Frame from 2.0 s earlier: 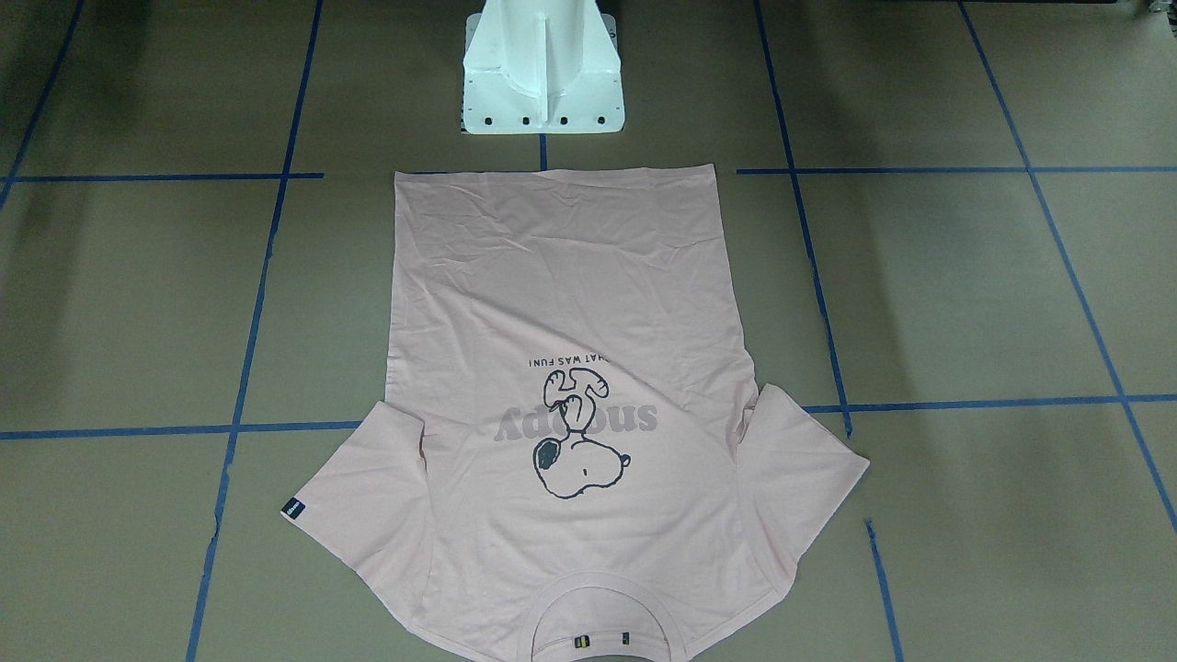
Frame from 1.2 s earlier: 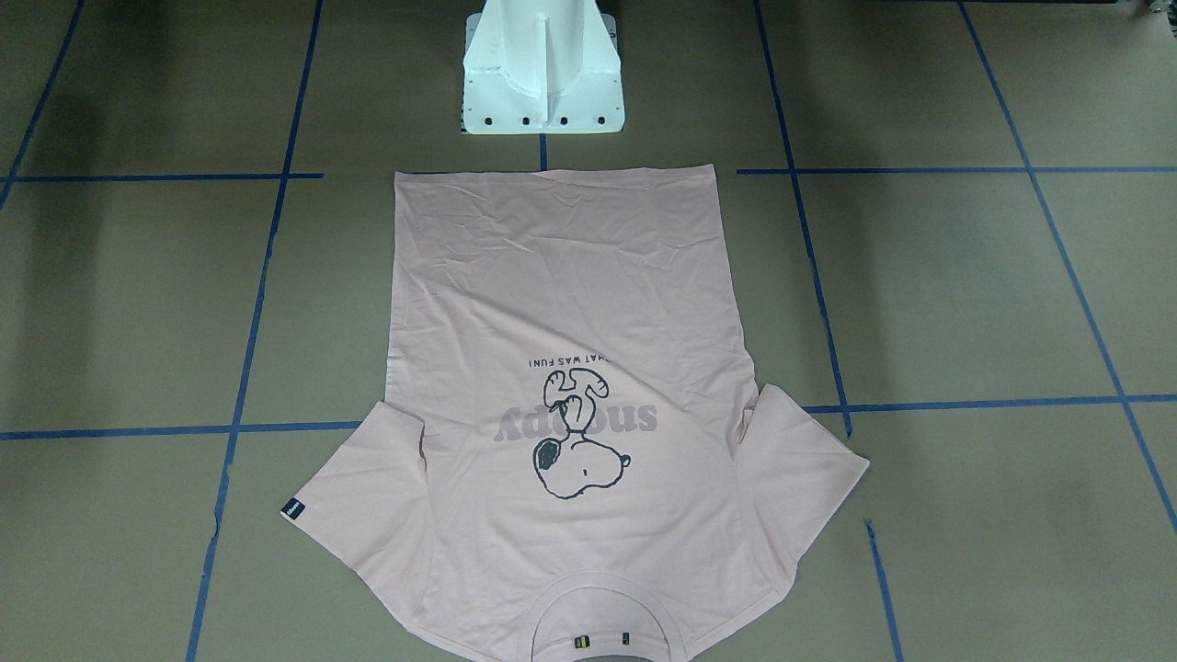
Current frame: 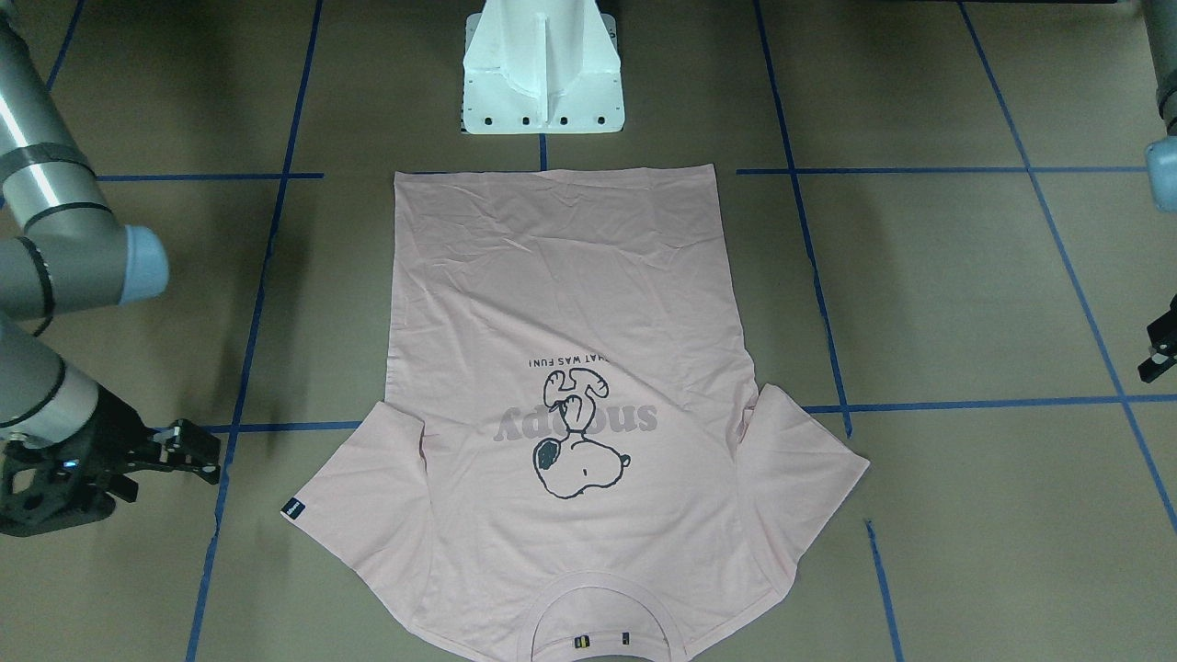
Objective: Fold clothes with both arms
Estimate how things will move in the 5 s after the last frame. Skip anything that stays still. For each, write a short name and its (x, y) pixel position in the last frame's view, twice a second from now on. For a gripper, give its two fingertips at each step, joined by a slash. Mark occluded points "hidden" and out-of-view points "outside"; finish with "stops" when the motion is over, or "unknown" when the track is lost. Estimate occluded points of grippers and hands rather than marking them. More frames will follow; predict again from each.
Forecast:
robot's left gripper: outside/(1147, 377) outside/(1143, 383) outside/(1144, 382) outside/(1144, 380) outside/(1145, 379) outside/(1145, 379) outside/(1147, 378) outside/(1151, 378) outside/(1147, 384) (1101, 430)/(1026, 417) (938, 454)/(871, 462)
robot's right gripper: (206, 483)/(128, 502) (311, 499)/(236, 516) (330, 510)/(257, 524) (323, 515)/(272, 525) (307, 520)/(303, 521) (350, 505)/(348, 506) (451, 485)/(449, 486) (495, 504)/(491, 505) (530, 486)/(494, 495) (521, 409)/(444, 412) (456, 385)/(377, 385)

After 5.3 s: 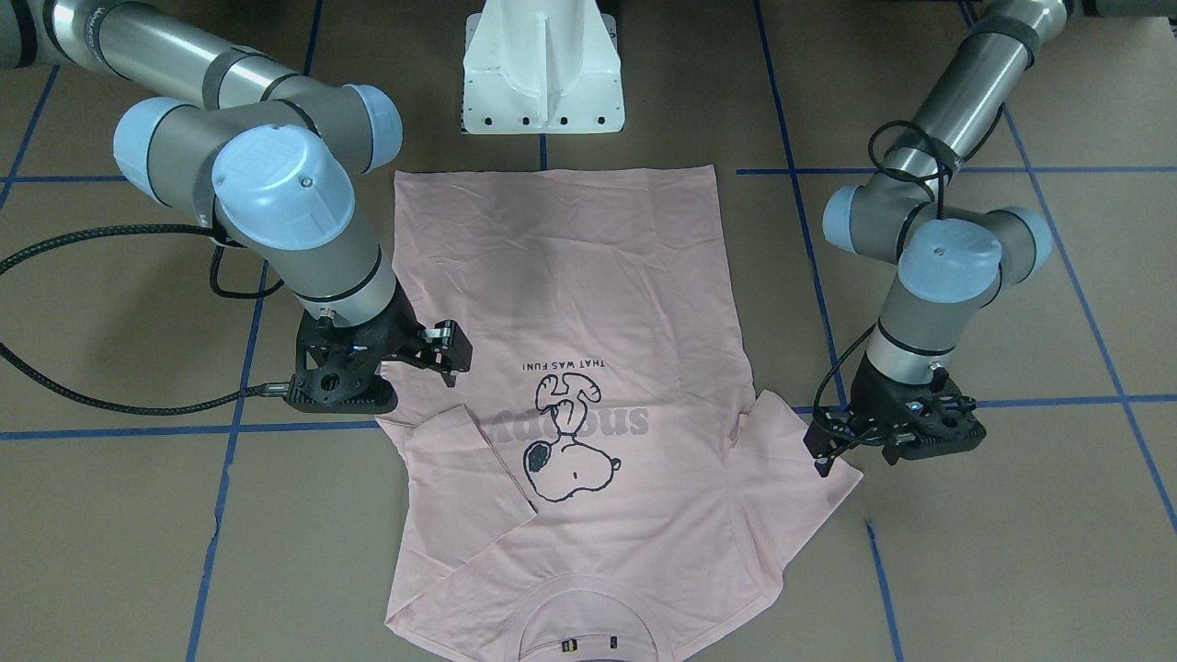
robot's left gripper: (886, 462)/(822, 472) (875, 471)/(816, 482) (864, 478)/(825, 484) (840, 480)/(838, 480) (771, 459)/(769, 460) (672, 491)/(669, 492) (671, 481)/(631, 492) (720, 374)/(654, 378) (798, 273)/(731, 268) (807, 255)/(740, 249) (805, 255)/(739, 249)
robot's right gripper: (454, 383)/(375, 383) (458, 382)/(379, 382) (459, 382)/(380, 382) (458, 382)/(379, 382) (458, 382)/(379, 382) (458, 381)/(380, 381) (460, 377)/(382, 378) (447, 298)/(376, 295) (434, 202)/(374, 196) (430, 174)/(373, 168) (424, 186)/(367, 179)

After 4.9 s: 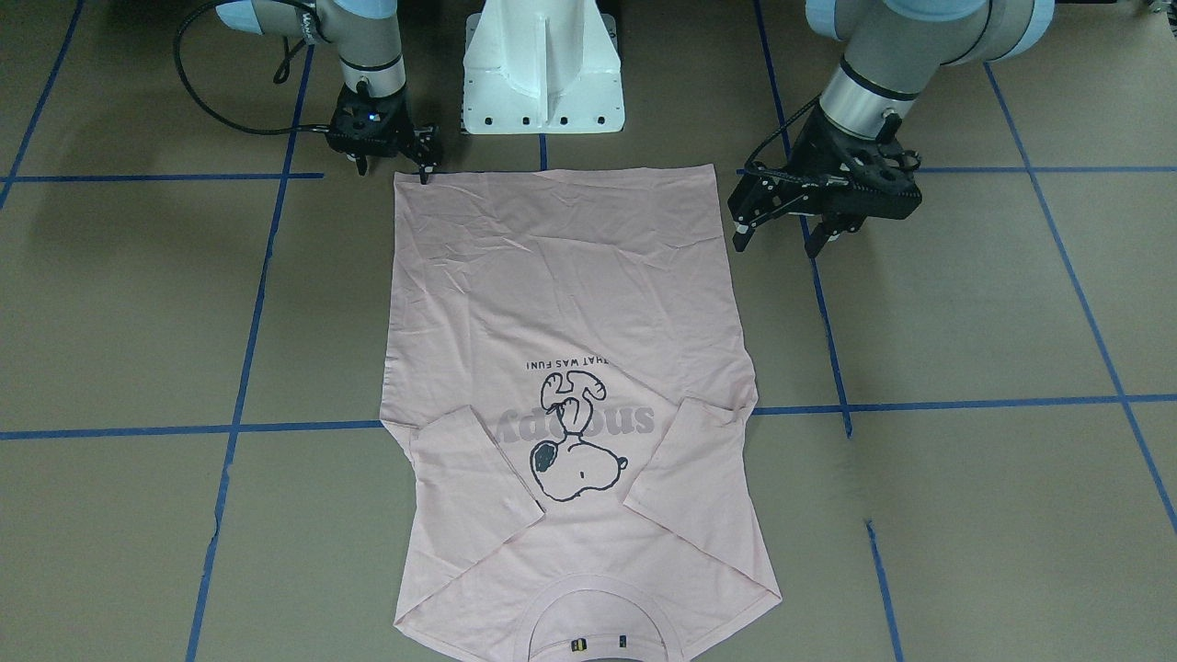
robot's left gripper: (805, 255)/(739, 249) (805, 255)/(739, 248) (803, 255)/(736, 248) (802, 255)/(735, 249) (770, 222)/(714, 232) (723, 177)/(677, 196) (713, 159)/(671, 180) (709, 163)/(675, 180) (708, 165)/(677, 181) (695, 173)/(689, 176) (692, 171)/(692, 172)
robot's right gripper: (425, 185)/(368, 178) (421, 189)/(369, 182) (405, 190)/(390, 187) (403, 183)/(402, 183) (423, 180)/(422, 180) (431, 181)/(430, 181) stops

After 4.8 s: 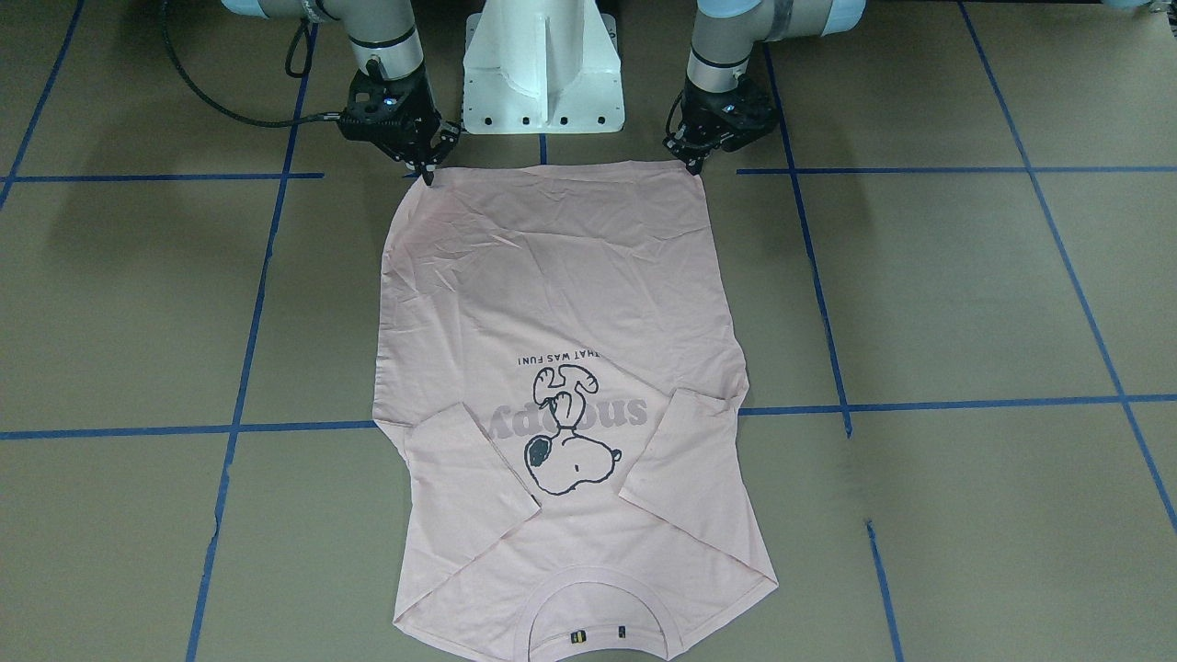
pink Snoopy T-shirt: (568, 419) (568, 417) (568, 414) (564, 380) (560, 338) (556, 303) (561, 337) (565, 367) (567, 376) stops
robot's left gripper: (693, 173)/(691, 174) (695, 163)/(694, 163) (698, 149)/(697, 150) (695, 123)/(695, 124) (694, 46)/(693, 46) (698, 76)/(697, 77) (743, 181)/(742, 181) (769, 298)/(768, 298) (799, 386)/(798, 386) (794, 407)/(794, 407) (783, 413)/(782, 413)
robot's right gripper: (430, 186)/(429, 186) (431, 185)/(430, 185) (433, 172)/(431, 172) (423, 125)/(422, 125) (394, 49)/(393, 49) (405, 146)/(404, 146) (379, 266)/(378, 267) (388, 362)/(386, 363) (394, 441)/(393, 441) (400, 490)/(399, 490) (412, 491)/(410, 491)

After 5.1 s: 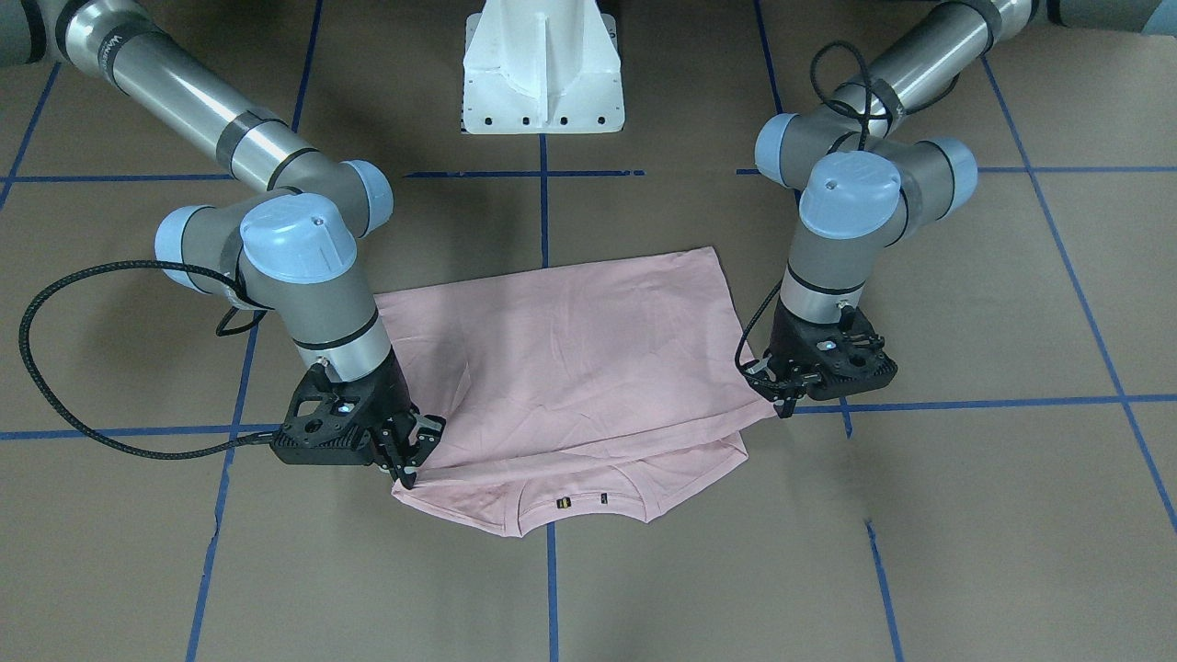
pink Snoopy T-shirt: (568, 386) (568, 386) (568, 386) (568, 386) (568, 386) (562, 384) (553, 380) (543, 376) (475, 312) (454, 290) (447, 279)
robot's left gripper: (782, 413)/(781, 414) (807, 410)/(763, 419) (807, 365)/(738, 376) (796, 343)/(725, 353) (790, 339)/(720, 348) (787, 334)/(717, 342) (787, 333)/(717, 341) (784, 331)/(714, 338) (779, 321)/(708, 326) (757, 308)/(687, 312) (684, 253)/(627, 266)
robot's right gripper: (412, 491)/(410, 491) (437, 477)/(394, 478) (413, 374)/(343, 377) (410, 313)/(345, 314) (415, 310)/(353, 311) (410, 312)/(361, 313) (388, 314)/(384, 314) (364, 294)/(363, 294) (326, 193)/(326, 193) (349, 98)/(344, 98) (396, 112)/(346, 112)

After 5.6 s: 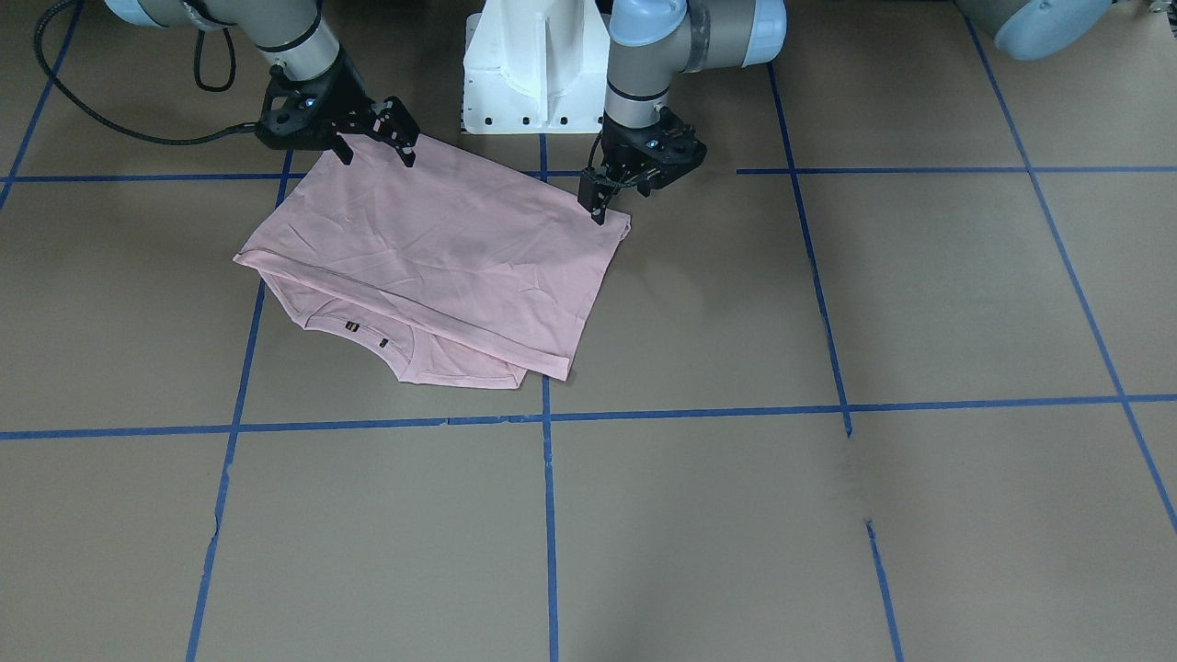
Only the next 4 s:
pink Snoopy T-shirt: (438, 267) (438, 267) (438, 267) (448, 274) (486, 301) (524, 328) (554, 359) (561, 396) (563, 397)
robot's left gripper: (641, 197)/(598, 222) (638, 203)/(600, 226) (636, 212)/(605, 231) (621, 225)/(620, 225) (637, 249)/(637, 250) (698, 346)/(697, 346) (704, 469)/(704, 470) (675, 540)/(675, 540) (691, 516)/(652, 533)
robot's right gripper: (412, 167)/(354, 165) (411, 173)/(353, 171) (410, 173)/(352, 171) (410, 173)/(352, 172) (405, 177)/(347, 175) (399, 179)/(340, 177) (392, 185)/(333, 183) (395, 189)/(336, 187) (400, 208)/(341, 204)

